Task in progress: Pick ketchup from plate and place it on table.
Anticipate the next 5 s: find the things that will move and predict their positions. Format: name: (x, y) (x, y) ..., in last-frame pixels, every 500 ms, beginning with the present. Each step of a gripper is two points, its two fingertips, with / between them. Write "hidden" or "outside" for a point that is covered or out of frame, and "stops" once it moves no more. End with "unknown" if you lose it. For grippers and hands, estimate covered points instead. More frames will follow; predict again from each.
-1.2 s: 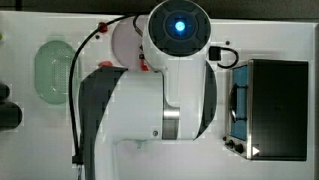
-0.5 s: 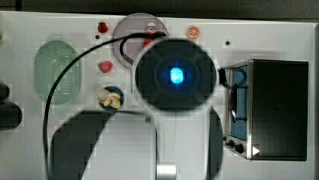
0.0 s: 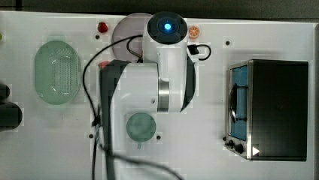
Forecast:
red ketchup bottle: hidden (148, 44) hidden hidden hidden (149, 42) hidden hidden hidden (190, 68) (186, 76)
robot gripper: (148, 45)/(171, 47) (147, 45)/(167, 48) (142, 39)/(161, 42) (140, 42)/(158, 45) (143, 45)/(156, 47) (144, 45)/(156, 46) (148, 37)/(160, 39) (153, 26)/(167, 28) (175, 33)/(192, 37) (184, 62)/(199, 65) (179, 78)/(193, 81)

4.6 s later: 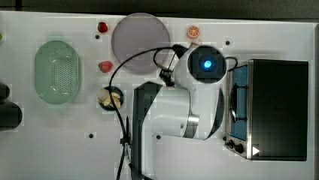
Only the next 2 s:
red ketchup bottle: (190, 68) (184, 79) (179, 90) hidden hidden
robot gripper: (183, 71)/(197, 74) (178, 81)/(191, 84) (173, 91)/(185, 93) (170, 87)/(186, 89) (170, 74)/(193, 77)

